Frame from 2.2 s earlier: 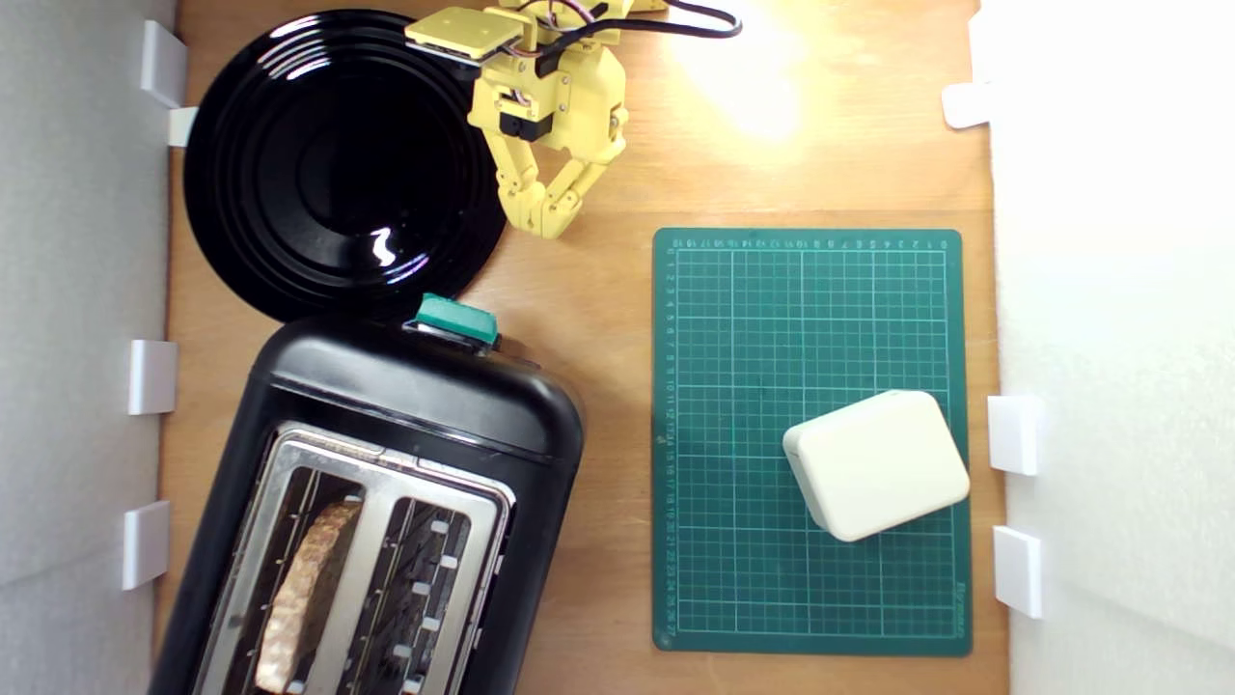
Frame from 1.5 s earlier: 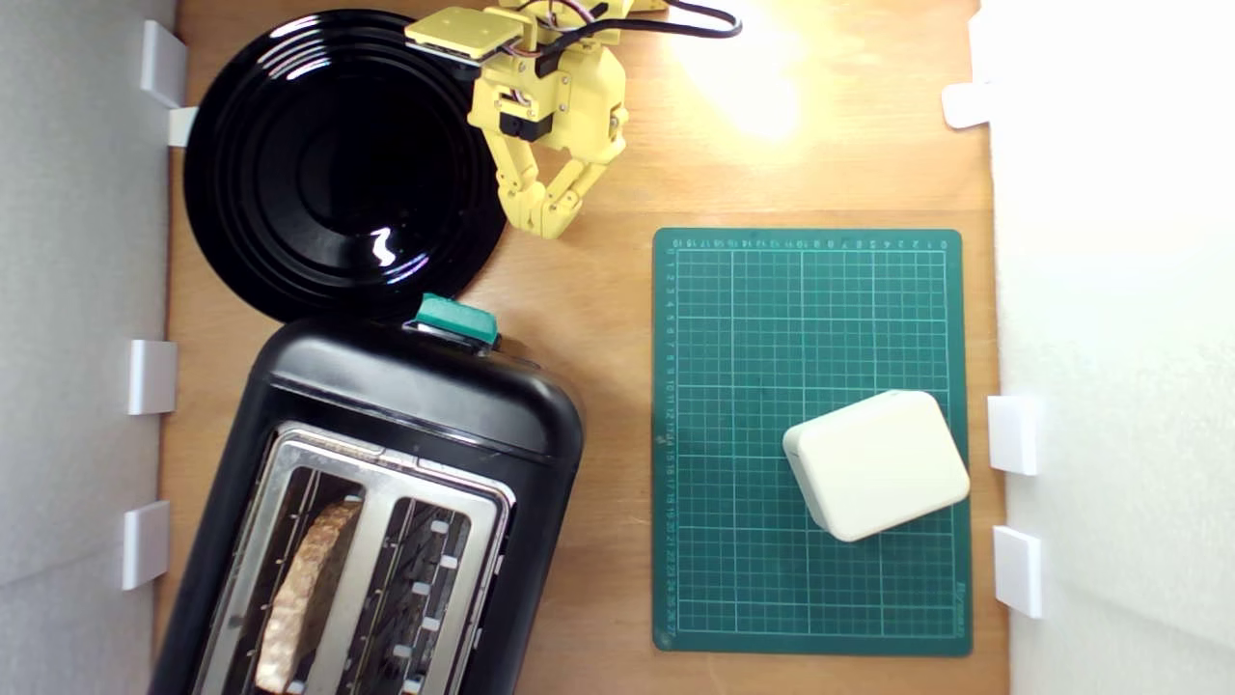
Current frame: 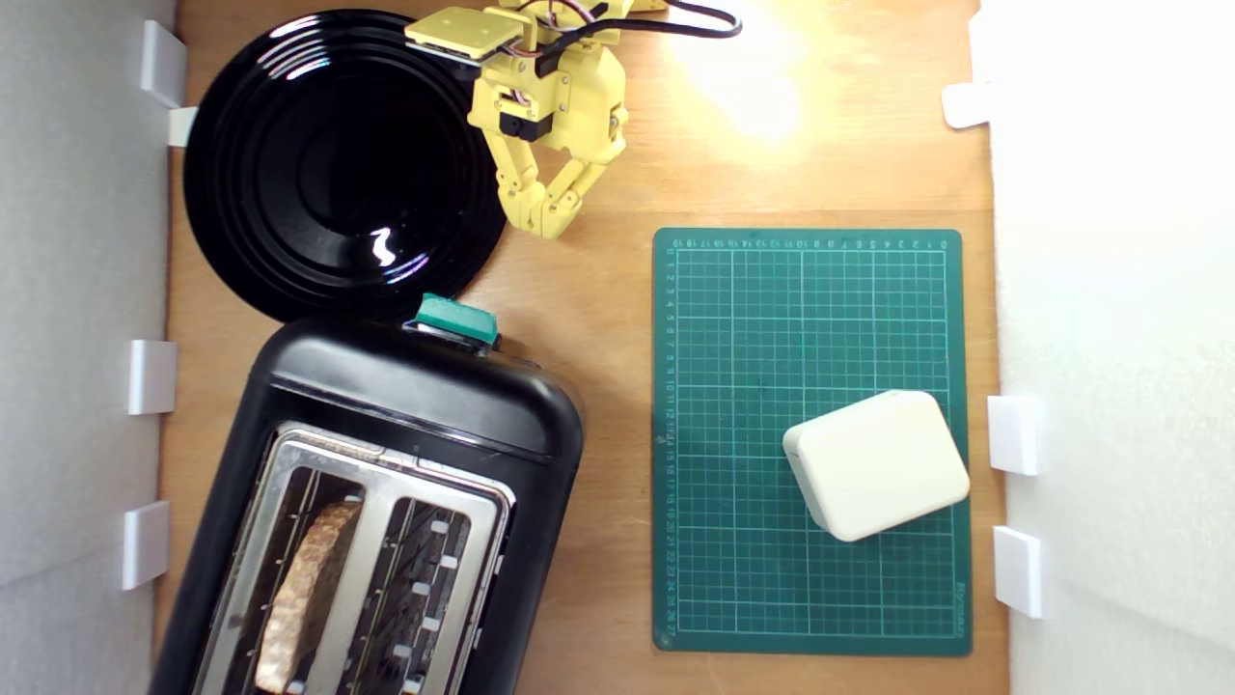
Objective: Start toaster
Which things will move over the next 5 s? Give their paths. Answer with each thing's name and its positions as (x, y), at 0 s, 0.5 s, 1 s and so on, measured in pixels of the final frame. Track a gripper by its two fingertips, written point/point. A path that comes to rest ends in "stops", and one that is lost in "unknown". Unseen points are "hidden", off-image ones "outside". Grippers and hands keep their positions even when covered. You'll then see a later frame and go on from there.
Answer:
slice of bread: (309, 595) (309, 595) (309, 595) (309, 595) (309, 595) (309, 594) (313, 590) (319, 584) (327, 576) (337, 567) (344, 562)
yellow gripper: (531, 232)/(542, 236) (514, 226)/(526, 230) (472, 228)/(483, 232) (457, 261)/(470, 265) (445, 297)/(458, 301) (443, 329)/(457, 333) (438, 332)/(452, 336) (439, 330)/(452, 334) (444, 330)/(458, 334) stops

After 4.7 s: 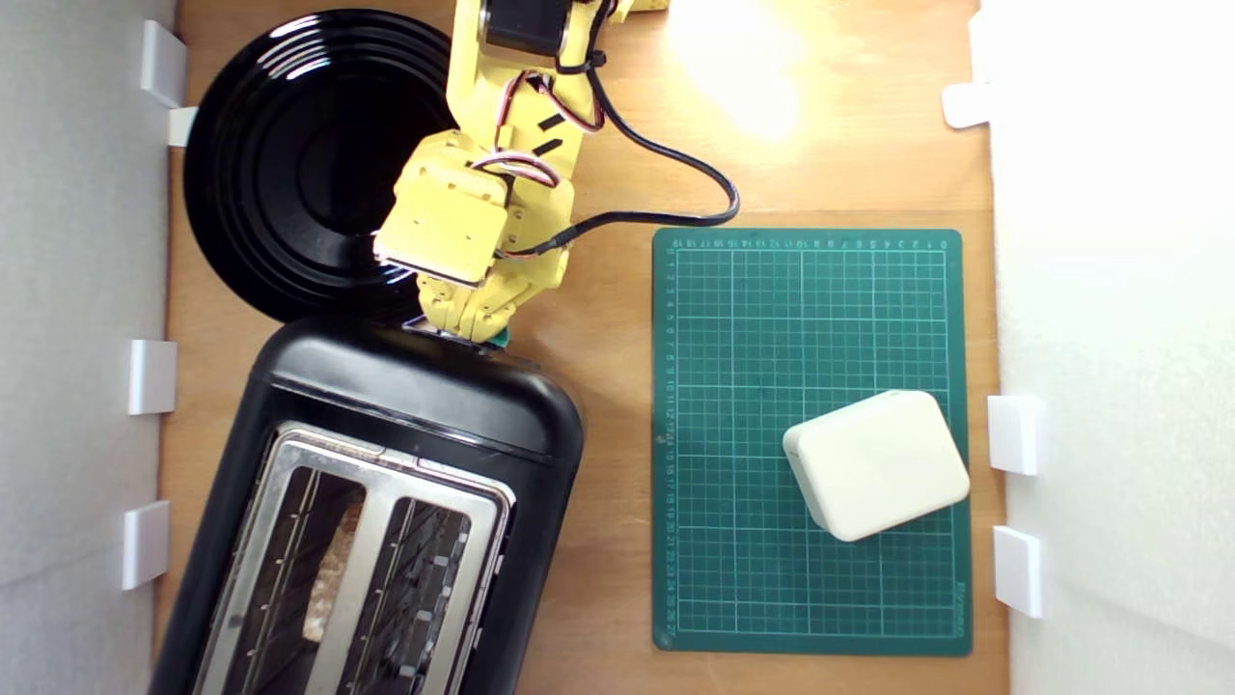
yellow gripper: (452, 332)/(465, 336) (455, 334)/(469, 338) (463, 338)/(477, 342) (465, 340)/(479, 344) (465, 340)/(479, 344) (465, 341)/(479, 345) (465, 342)/(479, 346) (465, 340)/(479, 344) (474, 340)/(488, 344) (475, 337)/(489, 341) (483, 296)/(497, 300)

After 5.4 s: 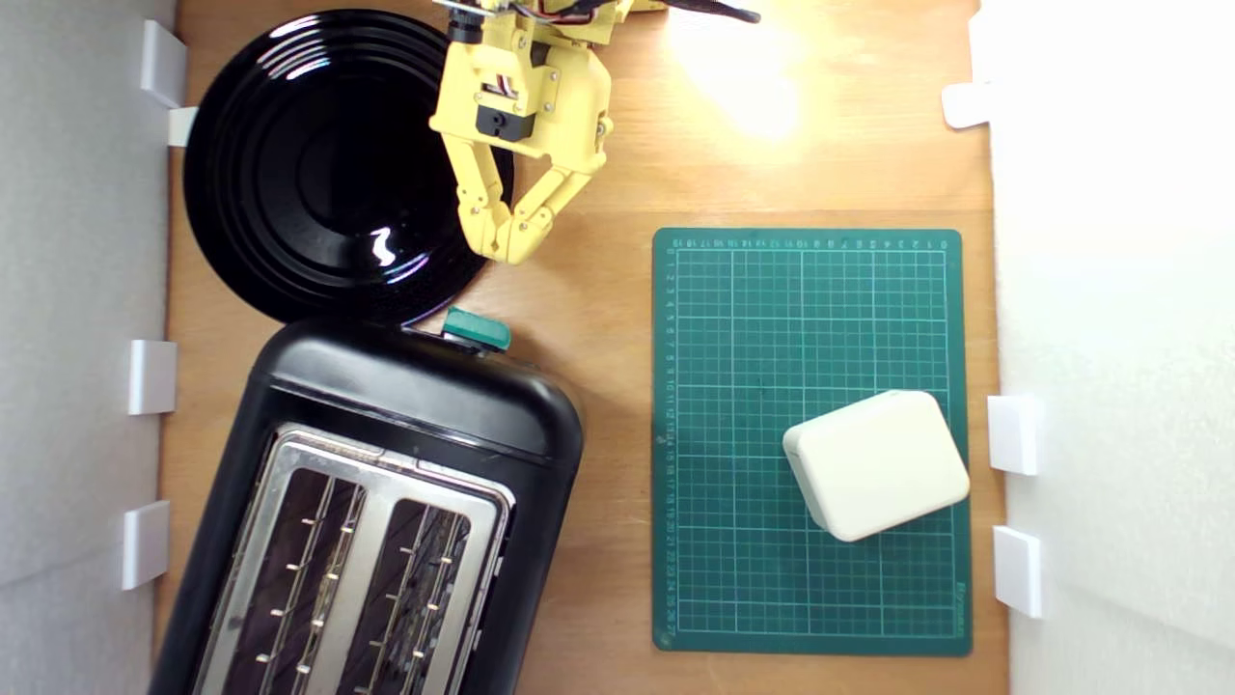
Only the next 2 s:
yellow gripper: (492, 257)/(506, 261) (496, 244)/(508, 248) (499, 232)/(511, 236) (503, 220)/(515, 224) (506, 218)/(517, 222)

